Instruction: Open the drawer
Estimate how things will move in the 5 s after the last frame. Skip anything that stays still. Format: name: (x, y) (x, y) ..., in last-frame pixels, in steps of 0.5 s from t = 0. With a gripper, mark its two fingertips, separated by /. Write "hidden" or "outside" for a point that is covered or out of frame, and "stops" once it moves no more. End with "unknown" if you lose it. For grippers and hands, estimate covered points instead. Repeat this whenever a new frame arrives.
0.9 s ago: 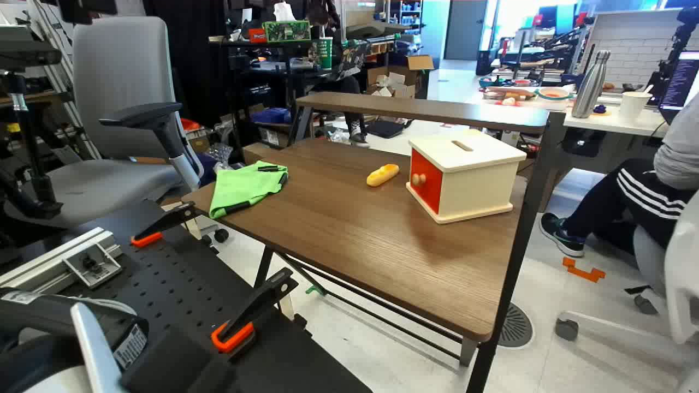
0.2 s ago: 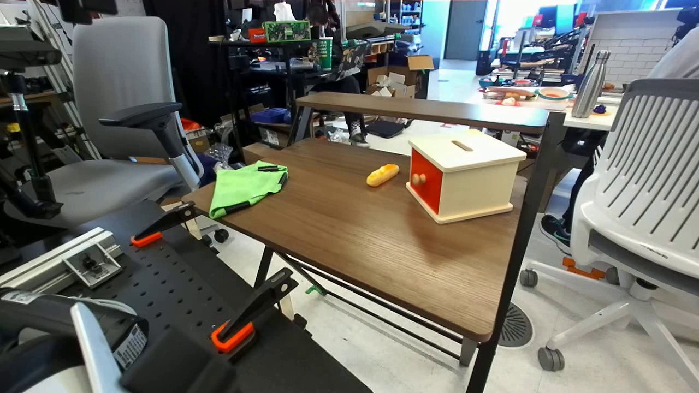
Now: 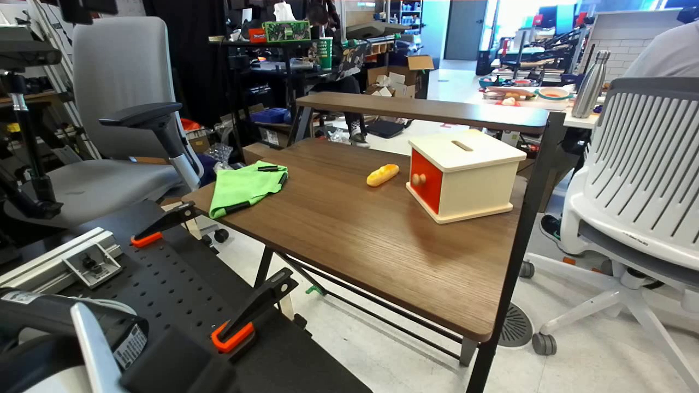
wooden drawer with red front: (446, 179) (446, 179) (446, 179) (446, 179) (446, 179) (446, 179) (446, 179) (445, 179) (442, 180) (430, 183) (408, 188)
gripper: (101, 8)/(81, 20) (209, 2)/(188, 8) (302, 50)/(279, 42) (360, 109)/(344, 91) (395, 160)/(381, 138) (406, 186)/(392, 165) (419, 191)/(402, 171) (423, 193)/(410, 178) (419, 190)/(414, 184) (403, 193)/(398, 188) (369, 202)/(364, 195)

